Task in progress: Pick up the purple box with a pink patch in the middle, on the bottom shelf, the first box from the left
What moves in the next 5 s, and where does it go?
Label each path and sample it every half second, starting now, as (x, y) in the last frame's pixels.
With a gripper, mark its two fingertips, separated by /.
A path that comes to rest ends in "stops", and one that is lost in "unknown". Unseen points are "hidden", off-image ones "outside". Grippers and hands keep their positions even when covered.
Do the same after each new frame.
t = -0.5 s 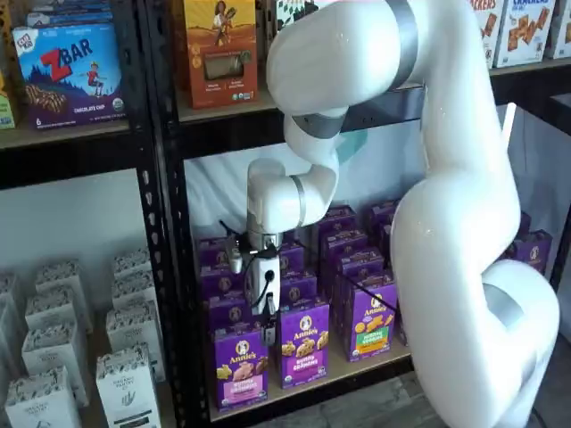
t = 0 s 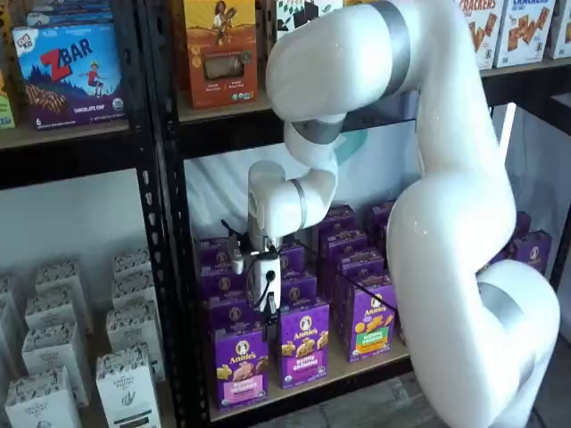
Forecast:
white gripper with black fingers: (270, 341)/(266, 325) (267, 340)/(263, 323) (264, 340)/(260, 320) (261, 340)/(257, 317) (256, 347)/(252, 324) (253, 353)/(249, 329) (253, 357)/(249, 333) (254, 358)/(249, 334) stops

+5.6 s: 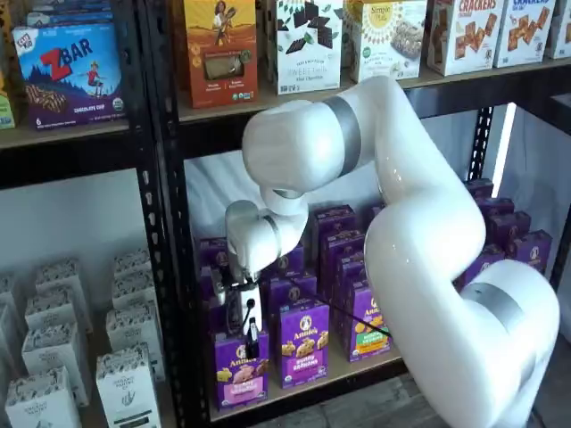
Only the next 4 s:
purple box with pink patch: (242, 369) (243, 370) (244, 372) (245, 375) (248, 379) (258, 383) (278, 381) (295, 367) (305, 351)
white gripper with black fingers: (252, 358)/(250, 345) (252, 358)/(250, 345) (252, 357)/(250, 345) (254, 359)/(252, 348) (258, 362)/(255, 350) (268, 365)/(265, 354) (289, 363)/(285, 351) (307, 348)/(303, 336) (318, 330)/(314, 319)

